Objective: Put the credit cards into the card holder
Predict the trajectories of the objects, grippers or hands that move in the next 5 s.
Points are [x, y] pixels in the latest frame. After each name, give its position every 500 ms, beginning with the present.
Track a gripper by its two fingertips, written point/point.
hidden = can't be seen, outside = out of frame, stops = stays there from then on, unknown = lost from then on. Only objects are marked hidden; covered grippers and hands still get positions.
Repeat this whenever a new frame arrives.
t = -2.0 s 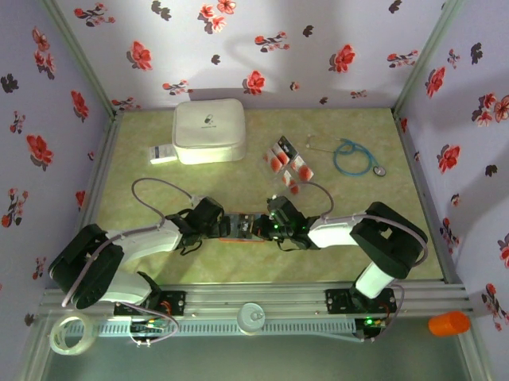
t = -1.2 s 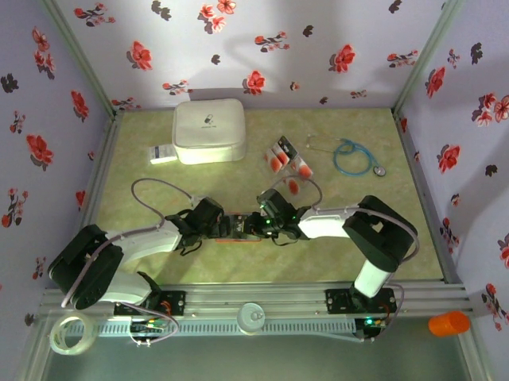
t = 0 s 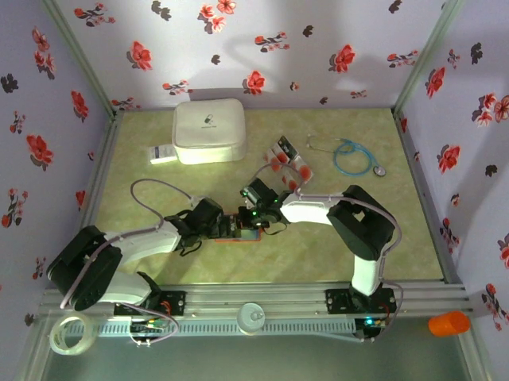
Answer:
black credit card: [234, 226] [233, 226] [231, 227] [228, 227] [226, 227] stops
robot's left gripper: [197, 226]/[224, 224] [182, 229]/[210, 224] [183, 231]/[210, 227] [183, 231]/[210, 227] [183, 231]/[210, 227] [182, 231]/[210, 227] [182, 231]/[210, 227] [182, 231]/[210, 226] [182, 228]/[209, 222] [179, 224]/[207, 218] [197, 222]/[224, 220]
robot's right gripper: [239, 226]/[239, 226] [239, 225]/[239, 226] [239, 225]/[239, 225] [231, 227]/[232, 227] [230, 225]/[230, 225] [234, 225]/[234, 225] [234, 227]/[234, 227] [232, 227]/[233, 227] [233, 225]/[234, 225] [240, 213]/[241, 213] [252, 210]/[252, 210]

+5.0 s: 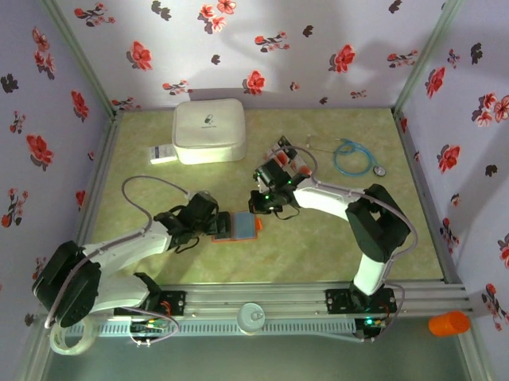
robot's right gripper: [252, 210]/[252, 210] [251, 214]/[251, 214] [250, 216]/[251, 216] [250, 216]/[250, 216] [244, 220]/[245, 220] [244, 220]/[245, 220] [243, 211]/[250, 211] [253, 219]/[261, 219] [255, 221]/[264, 220] [258, 222]/[263, 222] [260, 223]/[261, 223]

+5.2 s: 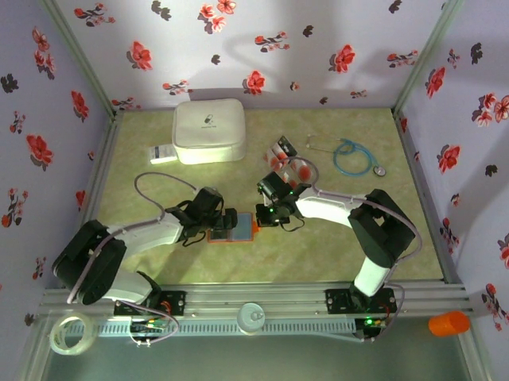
orange card holder: [231, 227] [231, 227] [231, 227] [231, 227] [231, 227] [233, 225] [240, 225] [245, 227] stops
black credit card: [219, 227] [219, 227] [218, 227] [218, 227] [219, 226] [222, 225] [236, 227] [245, 230] [247, 232] [248, 233] hidden
robot's left gripper: [205, 219]/[231, 217] [209, 217]/[235, 215] [210, 214]/[235, 212] [206, 218]/[232, 216] [209, 218]/[235, 215] [218, 210]/[241, 207] [233, 212]/[254, 208] [236, 214]/[257, 211] [243, 213]/[264, 210] [252, 217]/[273, 216] [256, 224]/[277, 222]
robot's right gripper: [260, 223]/[261, 223] [260, 223]/[261, 223] [260, 222]/[261, 222] [260, 222]/[260, 222] [260, 222]/[260, 222] [260, 222]/[260, 222] [258, 222]/[262, 222] [274, 197]/[283, 198] [299, 194]/[309, 197] [300, 198]/[310, 201] [300, 201]/[310, 203]

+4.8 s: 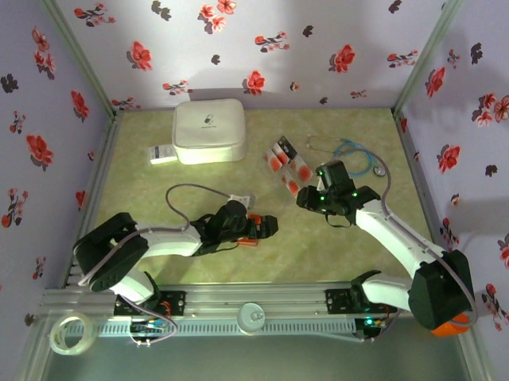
orange card holder: [249, 229] [243, 227] [235, 227] [230, 228] [230, 227] [228, 227] [226, 228] [227, 228] [227, 228] [230, 227] [240, 225]
robot's left gripper: [255, 225]/[277, 223] [247, 222]/[270, 217] [234, 219]/[259, 214] [209, 191]/[233, 182] [185, 202]/[211, 194] [186, 213]/[213, 207] [193, 230]/[220, 226] [196, 233]/[223, 230] [195, 233]/[223, 230] [196, 233]/[223, 230] [206, 230]/[234, 228]
robot's right gripper: [301, 199]/[311, 202] [297, 201]/[307, 204] [277, 207]/[284, 209] [248, 220]/[254, 220] [228, 223]/[232, 223] [232, 230]/[235, 230] [233, 233]/[235, 233] [241, 228]/[249, 228] [238, 227]/[247, 227] [244, 229]/[244, 229] [257, 218]/[257, 218]

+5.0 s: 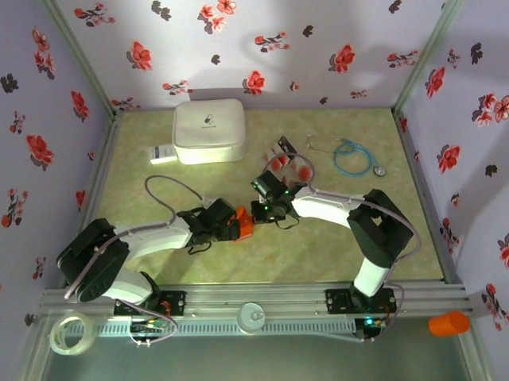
robot's left gripper: [206, 230]/[233, 228] [207, 221]/[235, 220] [206, 218]/[234, 217] [211, 221]/[238, 222] stops

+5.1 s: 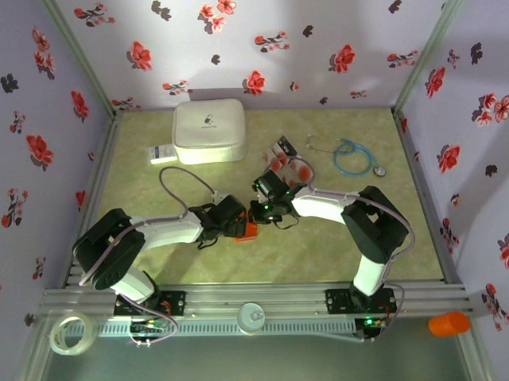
robot's left gripper: [212, 222]/[239, 224] [212, 222]/[239, 224] [212, 222]/[239, 224] [212, 222]/[239, 224] [211, 222]/[239, 224] [207, 218]/[235, 219] [187, 196]/[215, 190] [155, 178]/[184, 170] [125, 167]/[156, 158] [132, 186]/[160, 180] [138, 180]/[166, 177]
robot's right gripper: [252, 219]/[252, 219] [251, 220]/[252, 220] [251, 221]/[252, 221] [252, 223]/[252, 223] [251, 223]/[252, 223] [251, 224]/[253, 224] [254, 214]/[269, 217] [319, 171]/[347, 181] [369, 171]/[395, 187] [361, 181]/[387, 193] [346, 177]/[372, 184]

